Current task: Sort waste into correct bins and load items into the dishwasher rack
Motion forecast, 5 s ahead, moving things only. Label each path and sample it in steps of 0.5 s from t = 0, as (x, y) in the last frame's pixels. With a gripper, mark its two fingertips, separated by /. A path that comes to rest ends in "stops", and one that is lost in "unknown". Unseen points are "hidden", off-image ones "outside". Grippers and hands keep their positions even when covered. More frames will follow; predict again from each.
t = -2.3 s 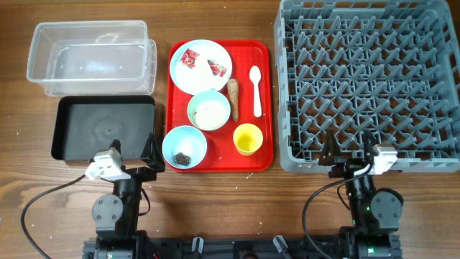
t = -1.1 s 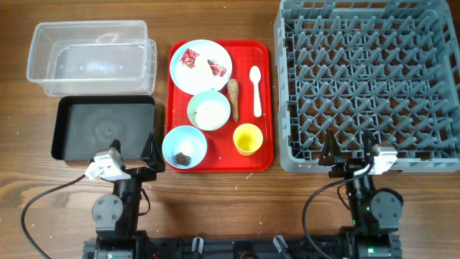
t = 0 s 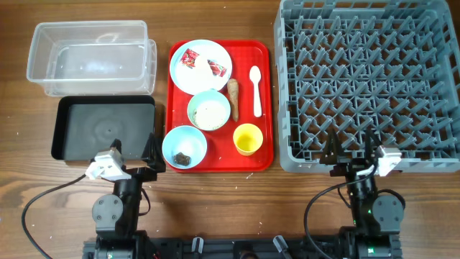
crumpled white napkin: (202, 72) (202, 72) (202, 72) (202, 72) (202, 72) (203, 74) (206, 75) (124, 30) (110, 50) (97, 65) (97, 65)
red wrapper: (203, 63) (203, 63) (203, 63) (203, 63) (203, 63) (206, 65) (205, 72) (122, 22) (107, 48) (95, 68) (95, 68)
robot's left gripper: (119, 139)/(152, 134) (109, 124)/(147, 124) (119, 52)/(157, 47) (169, 38)/(204, 39) (180, 50)/(211, 45) (191, 62)/(218, 59) (200, 61)/(200, 61) (101, 7)/(101, 7) (69, 44)/(94, 25) (155, 60)/(188, 51) (217, 99)/(238, 101)
robot's right gripper: (332, 129)/(367, 129) (331, 125)/(372, 116) (330, 81)/(373, 72) (318, 85)/(355, 80) (315, 88)/(351, 85) (315, 88)/(351, 85) (315, 88)/(350, 85) (316, 86)/(350, 83) (316, 85)/(350, 83) stops

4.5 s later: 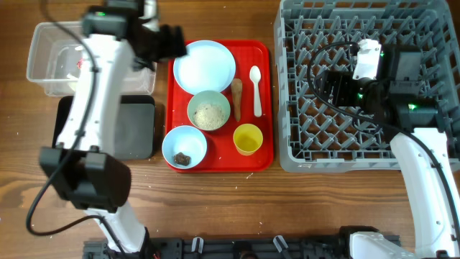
green bowl: (208, 110) (208, 110) (206, 108) (179, 96) (134, 101) (110, 104) (106, 100) (104, 100) (116, 101) (175, 107) (209, 111)
white rice: (209, 115) (209, 115) (207, 113) (179, 102) (130, 107) (104, 125) (104, 130) stops
robot's left gripper: (155, 60)/(188, 51) (217, 99)/(238, 101) (226, 110)/(227, 110) (229, 101)/(229, 101) (129, 88)/(129, 88) (112, 96)/(112, 96) (94, 86)/(94, 86) (94, 93)/(94, 93) (90, 87)/(90, 87) (205, 81)/(205, 81) (221, 114)/(227, 115)

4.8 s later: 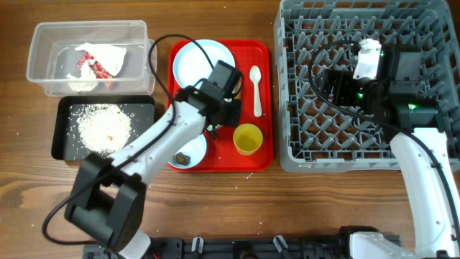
light blue bowl: (184, 147) (184, 147) (175, 142) (151, 132) (127, 121) (110, 112) (115, 106) (181, 130) (190, 149) stops
brown food scrap: (182, 159) (182, 159) (173, 154) (150, 141) (128, 128) (110, 137) (111, 141) hidden (111, 142) stops
yellow cup: (248, 139) (248, 139) (248, 139) (248, 139) (249, 140) (249, 140) (249, 140) (249, 140) (249, 140) (242, 115) (235, 91)
robot's left gripper: (229, 111)/(229, 111) (212, 114)/(229, 117) (198, 141)/(216, 144) (207, 154)/(207, 154) (146, 109)/(146, 109) (95, 93)/(95, 92) (96, 93)/(96, 93) (205, 128)/(205, 128) (205, 141)/(221, 141) (224, 123)/(247, 127) (237, 127)/(237, 127)

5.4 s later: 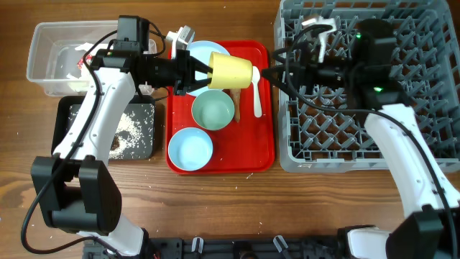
green bowl: (213, 109) (213, 109) (213, 109) (213, 109) (213, 109) (213, 109) (213, 109) (213, 109) (211, 111) (206, 115) (206, 113)
yellow cup: (230, 71) (251, 62) (272, 52) (303, 61) (333, 121) (329, 141) (324, 143) stops
robot's left gripper: (221, 76)/(221, 76) (222, 75)/(222, 75) (225, 77)/(225, 75) (180, 70)/(185, 66) (162, 88)/(171, 85) (161, 88)/(174, 85) (190, 88)/(207, 87) (232, 107)/(251, 115) (235, 81)/(258, 82) (213, 91)/(237, 89) (232, 97)/(249, 96)
robot's right gripper: (262, 73)/(272, 55) (235, 84)/(237, 64) (235, 81)/(237, 66) (305, 65)/(319, 68) (331, 123)/(356, 127) (319, 125)/(350, 130) (306, 61)/(337, 62) stops

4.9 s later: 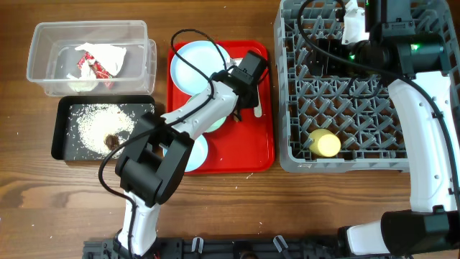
green bowl: (206, 113) (205, 113) (202, 112) (202, 112) (202, 112) (202, 112) (202, 112) (230, 76) (329, 16) (337, 15) (321, 35)
brownish carrot: (236, 99) (237, 99) (241, 99) (125, 94) (112, 109) (114, 113) stops
robot's left gripper: (233, 98)/(250, 97) (231, 94)/(250, 91) (241, 95)/(245, 95) (128, 82)/(131, 79) (106, 117)/(107, 110) (91, 109)/(101, 92) (120, 88)/(144, 72) (117, 90)/(147, 70) stops
robot's right gripper: (306, 60)/(337, 61) (306, 58)/(337, 59) (306, 58)/(337, 59) (306, 57)/(338, 58) (306, 57)/(338, 58) (258, 52)/(288, 49) (216, 114)/(228, 114) (232, 101)/(233, 101) outside (346, 14)/(346, 13) (293, 28)/(317, 8)

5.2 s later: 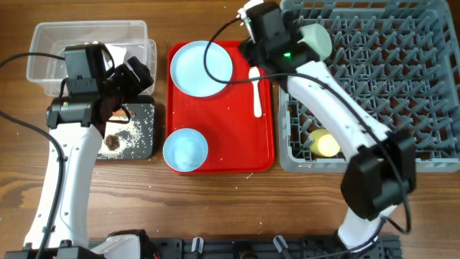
light blue plate: (201, 68) (201, 68) (201, 68) (201, 68) (201, 68) (201, 68) (201, 68) (201, 68) (235, 59) (335, 31) (361, 59)
light blue bowl: (185, 150) (185, 150) (190, 139) (277, 77) (353, 67) (340, 71) (326, 86) hidden (318, 94) stops
robot's right gripper: (250, 45)/(281, 24) (198, 135)/(213, 133) (212, 138)/(212, 138) (329, 73)/(329, 73) (362, 69)/(362, 68) (350, 70)/(351, 70) (295, 91)/(315, 77) (227, 68)/(241, 70) (230, 79)/(230, 79) outside (388, 34)/(388, 33)

